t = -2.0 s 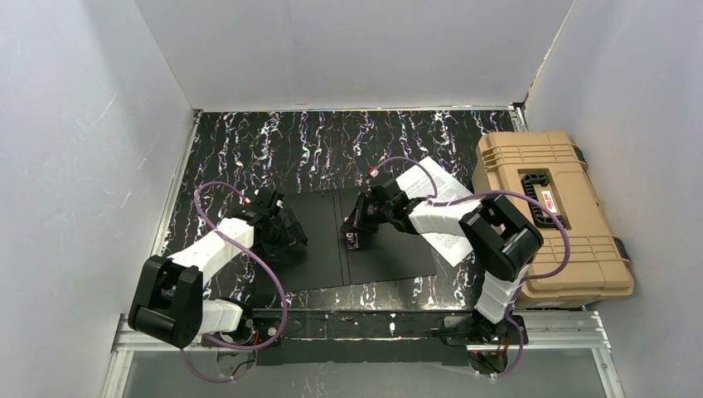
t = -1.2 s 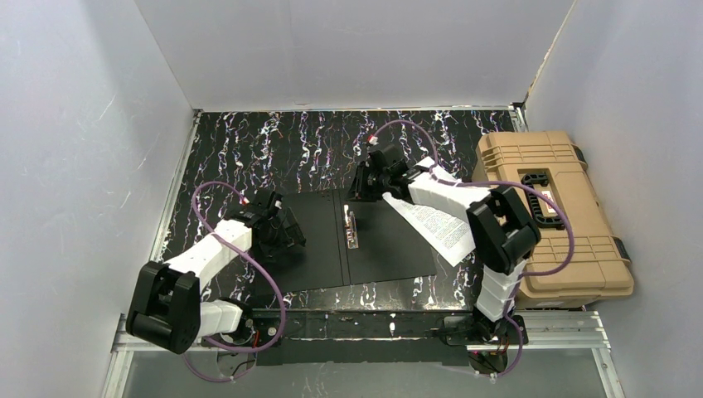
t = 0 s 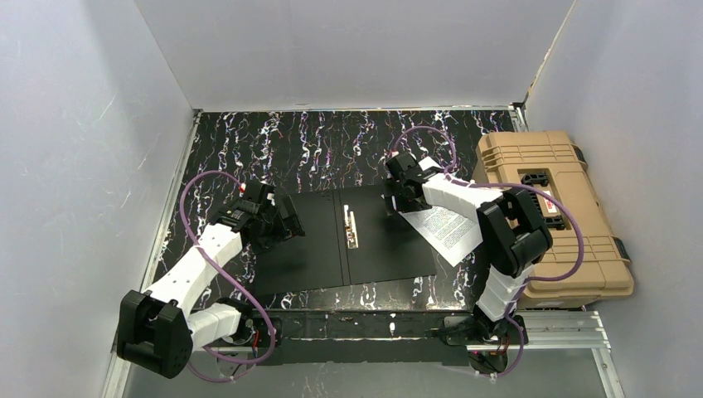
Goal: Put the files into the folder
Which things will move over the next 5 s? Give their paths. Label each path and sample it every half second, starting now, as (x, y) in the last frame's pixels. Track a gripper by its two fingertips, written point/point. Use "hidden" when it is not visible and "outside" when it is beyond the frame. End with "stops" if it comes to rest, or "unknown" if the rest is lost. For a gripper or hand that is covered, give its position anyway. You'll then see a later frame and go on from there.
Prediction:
printed paper sheet: (440, 210) (440, 210) (441, 210) (441, 209) (438, 205) (421, 198) (382, 196) (347, 216) (338, 227) (333, 216) (328, 200)
robot's left gripper: (273, 248)/(301, 234) (273, 248)/(301, 235) (272, 248)/(301, 235) (272, 249)/(301, 236) (279, 241)/(307, 228) (286, 223)/(313, 212) (287, 190)/(312, 180) (295, 176)/(319, 163) (303, 179)/(322, 169) (316, 181)/(318, 180) (316, 183)/(316, 183)
robot's right gripper: (392, 212)/(416, 209) (397, 210)/(411, 209) (405, 208)/(405, 208) (408, 206)/(408, 206) (407, 195)/(407, 195) (400, 192)/(400, 192) (377, 198)/(377, 198) (345, 218)/(345, 218) (338, 229)/(338, 229) (336, 228)/(336, 228) (334, 235)/(346, 210)

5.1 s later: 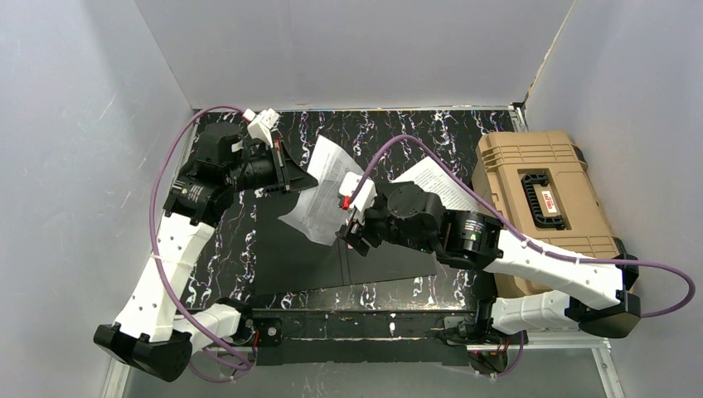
printed paper sheet: (326, 196) (324, 206) (323, 234) (323, 257) (332, 265) (339, 265) (344, 262) (351, 245) (356, 225) (374, 207) (375, 205)
robot's left gripper: (317, 182)/(317, 182) (316, 194)/(316, 194) (316, 232)/(316, 232) (307, 255)/(307, 255) (302, 259)/(302, 259) (298, 256)/(298, 256) (299, 250)/(299, 250) (266, 193)/(297, 215) (279, 191)/(309, 202) (304, 178)/(323, 189) (328, 162)/(330, 173)
robot's right gripper: (336, 234)/(349, 205) (342, 241)/(354, 200) (349, 239)/(357, 194) (354, 266)/(352, 221) (354, 269)/(352, 256) (362, 272)/(361, 262) (359, 267)/(359, 267) (360, 251)/(360, 251) (370, 235)/(370, 235) (387, 220)/(387, 220) (392, 224)/(392, 224)

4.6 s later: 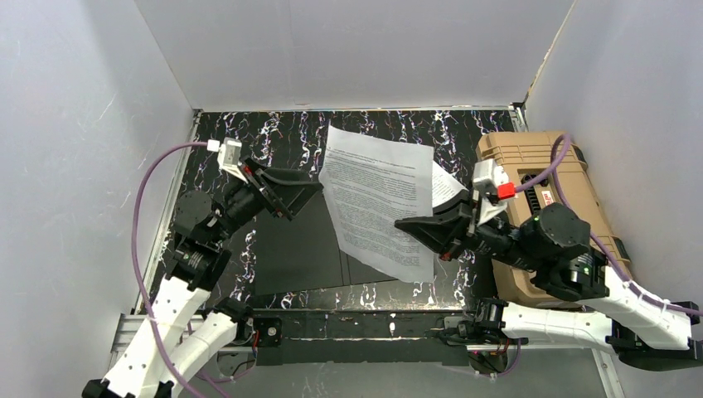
printed paper sheet: (380, 202) (373, 206) (370, 208) (366, 210) (363, 213) (353, 220) (350, 210) (353, 199) (358, 190) (369, 176) (394, 189)
robot's left gripper: (307, 171)/(323, 179) (330, 163)/(328, 176) (328, 179)/(326, 182) (323, 179)/(322, 182) (321, 178)/(321, 178) (318, 174)/(318, 174) (315, 175)/(315, 175) (308, 179)/(310, 180) (281, 178)/(306, 179) (283, 190)/(311, 186) (293, 211)/(320, 202)
robot's right gripper: (393, 221)/(393, 221) (387, 226)/(387, 226) (387, 224)/(387, 224) (391, 223)/(391, 223) (391, 221)/(391, 221) (377, 216)/(377, 216) (378, 206)/(378, 206) (374, 203)/(374, 203) (373, 192)/(373, 192) (375, 170)/(375, 170) (396, 179)/(396, 179)

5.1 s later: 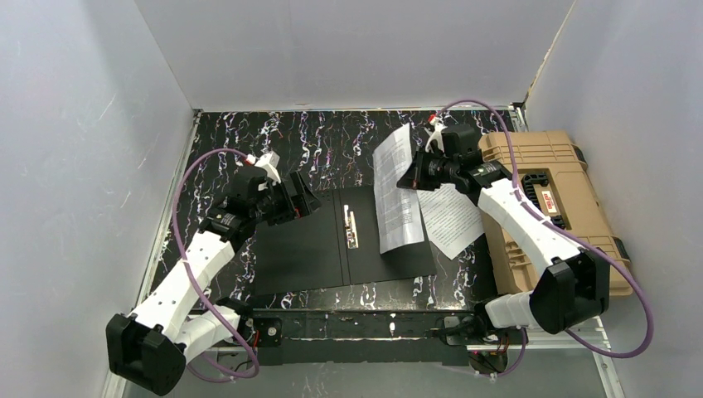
printed paper sheet: (398, 191) (397, 208) (394, 218) (390, 219) (387, 220) (386, 224) (386, 230) (386, 231) (384, 234) (382, 225) (381, 226)
robot's right gripper: (398, 183)/(398, 183) (402, 198)/(402, 198) (398, 208)/(398, 208) (392, 206)/(392, 206) (391, 211)/(391, 211) (391, 217)/(391, 217) (391, 223)/(391, 223) (393, 225)/(393, 225) (393, 228)/(393, 228) (388, 211)/(388, 211) (390, 220)/(390, 220)

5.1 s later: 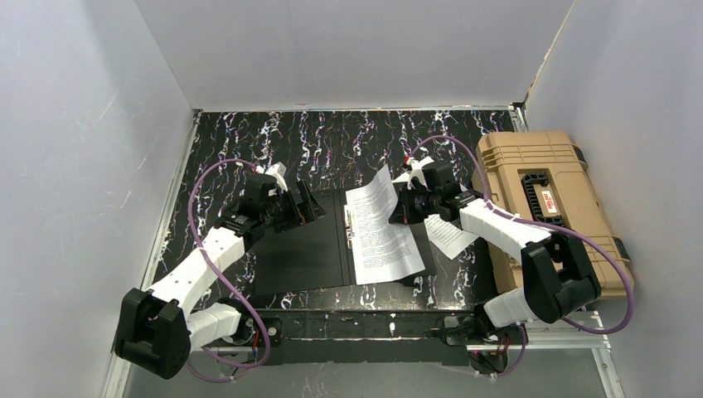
black folder: (343, 237) (343, 237) (343, 237) (343, 237) (343, 237) (343, 237) (343, 237) (343, 237) (340, 236) (321, 235) (305, 234)
printed paper sheet: (381, 228) (382, 226) (383, 226) (387, 229) (388, 230) (388, 231) (388, 231) (388, 231) (385, 230) (366, 229) (351, 229)
robot's right gripper: (390, 220)/(390, 220) (390, 216)/(390, 216) (386, 216)/(394, 216) (389, 218)/(406, 216) (398, 215)/(420, 214) (407, 222)/(434, 221) (405, 230)/(432, 232) (406, 240)/(432, 242) (402, 238)/(428, 241) (386, 236)/(408, 239) (375, 238)/(399, 238)

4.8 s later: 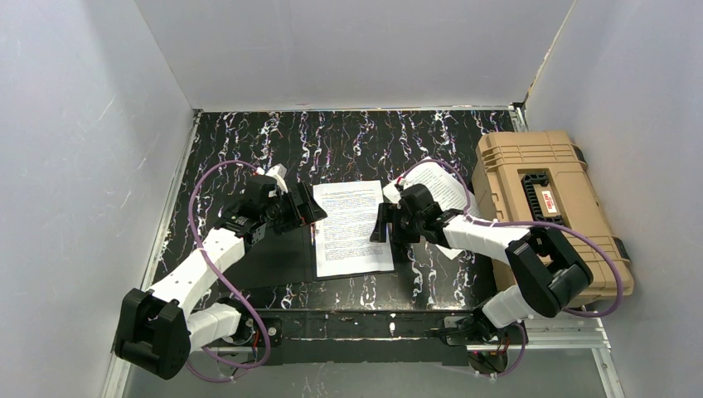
printed paper sheet: (440, 207) (440, 207) (440, 206) (440, 205) (439, 205) (440, 202) (433, 205) (409, 194) (383, 183) (363, 196) (350, 220)
robot's left gripper: (300, 224)/(325, 214) (300, 223)/(324, 214) (300, 223)/(324, 214) (300, 224)/(325, 214) (300, 224)/(325, 214) (300, 224)/(325, 215) (296, 218)/(321, 208) (283, 206)/(311, 199) (260, 181)/(293, 177) (267, 171)/(299, 170) (287, 183)/(316, 184)
robot's right gripper: (371, 238)/(394, 239) (388, 220)/(416, 218) (402, 217)/(431, 215) (405, 213)/(432, 212) (412, 207)/(422, 207) (418, 207)/(418, 207) (408, 201)/(408, 201) (396, 186)/(396, 186) (373, 198)/(373, 198) (370, 231)/(370, 231) (368, 256)/(368, 256)

